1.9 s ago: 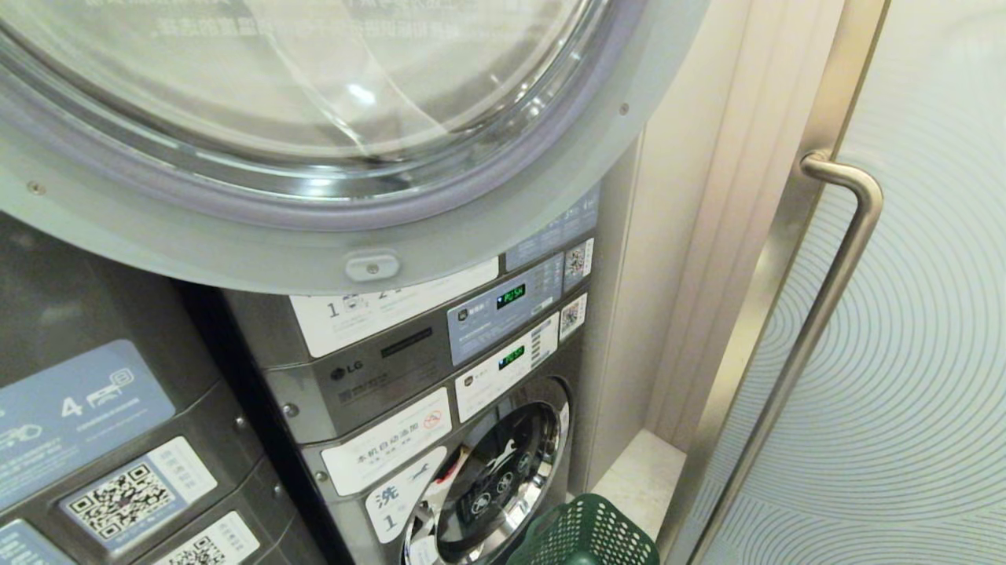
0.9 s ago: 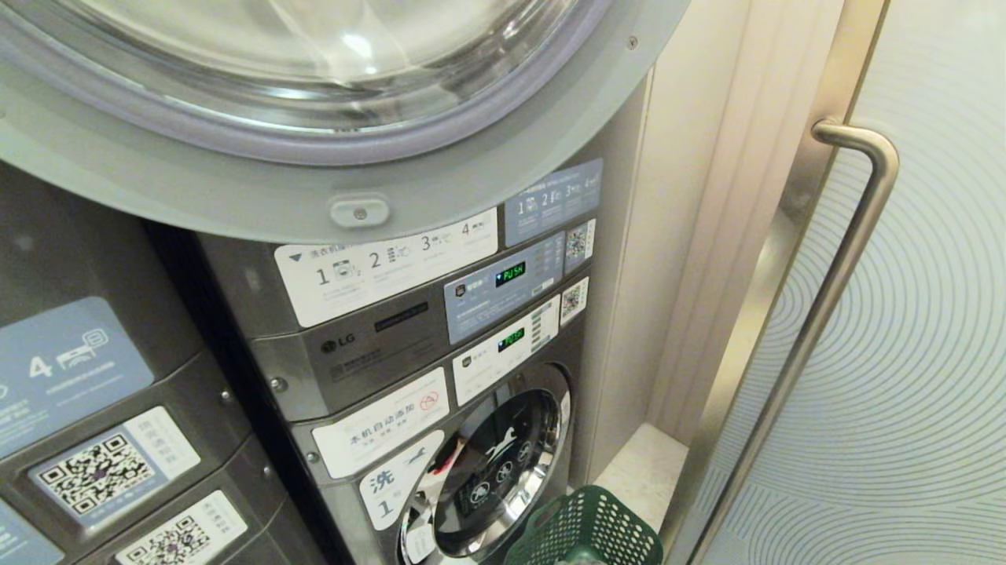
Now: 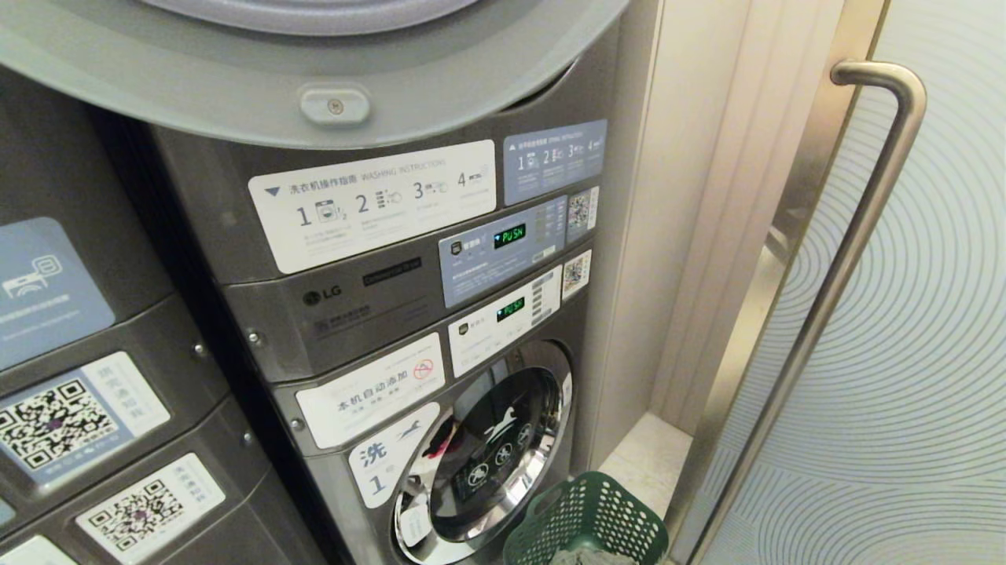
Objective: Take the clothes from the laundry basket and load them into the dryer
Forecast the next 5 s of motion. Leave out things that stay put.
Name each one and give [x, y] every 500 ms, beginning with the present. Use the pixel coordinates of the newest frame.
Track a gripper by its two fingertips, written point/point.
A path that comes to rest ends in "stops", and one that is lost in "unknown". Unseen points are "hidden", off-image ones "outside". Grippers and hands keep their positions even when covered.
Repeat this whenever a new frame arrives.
gray denim garment: [593, 560] [594, 556] [595, 548] [597, 539] [597, 529] [599, 520] [599, 519] [599, 519] [599, 516] [601, 504] [602, 494]

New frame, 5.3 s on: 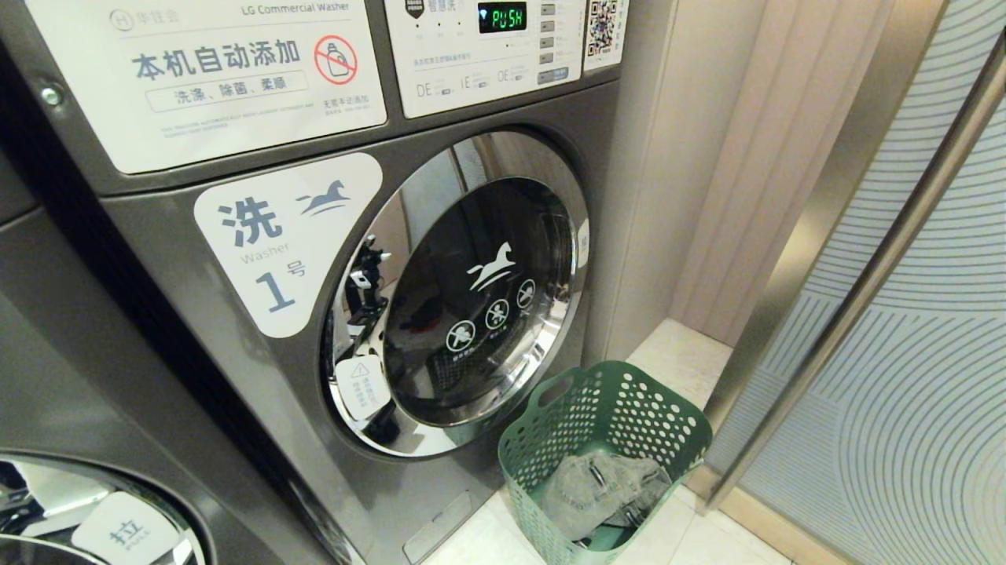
gray denim garment: [602, 494] [602, 493] [605, 474] [605, 457] [605, 439] stops
robot's right gripper: outside outside outside outside outside outside [938, 453]/[942, 455] [806, 410]/[809, 411] [762, 422]/[764, 422] [746, 436]/[748, 436] [745, 422]/[747, 422]

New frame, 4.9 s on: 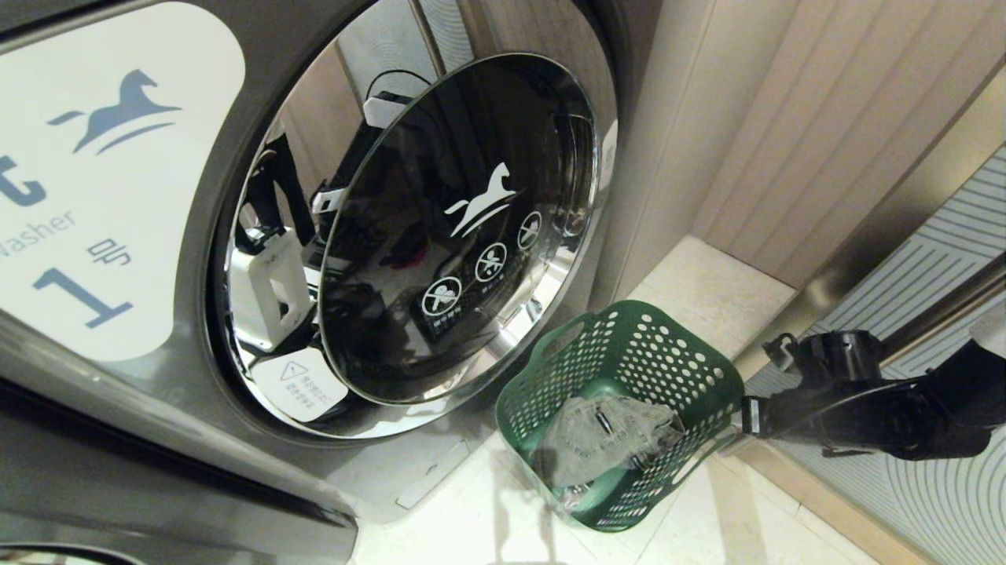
gray denim garment: [605, 439] [605, 439] [605, 439] [605, 439] [605, 439] [610, 441] [637, 449] [694, 477] [751, 505] [789, 524] [789, 524]
robot's right gripper: [740, 421]/[742, 421] [728, 432]/[730, 433] [737, 445]/[739, 446] [777, 483]/[780, 484] [799, 510]/[802, 511] [791, 503]/[794, 503] [790, 503]/[792, 504] [798, 518]/[801, 519] outside [883, 549]/[888, 551] [840, 514]/[895, 541]

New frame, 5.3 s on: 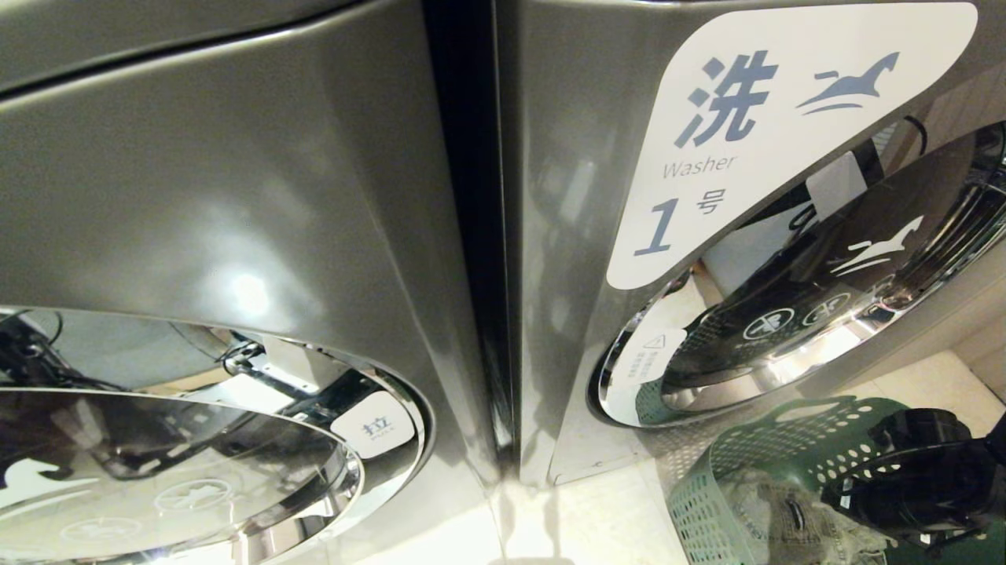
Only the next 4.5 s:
gray denim garment: [789, 524] [789, 524] [789, 524] [789, 524] [789, 524] [789, 522] [789, 519] [815, 500] [859, 472] [890, 449]
robot's right gripper: [820, 507]/[883, 538] [816, 502]/[882, 530] [805, 513]/[870, 535] [788, 513]/[847, 535] [778, 506]/[834, 525] [790, 520]/[814, 528] [814, 513]/[818, 515] [865, 474]/[871, 476] [958, 434]/[966, 435] outside

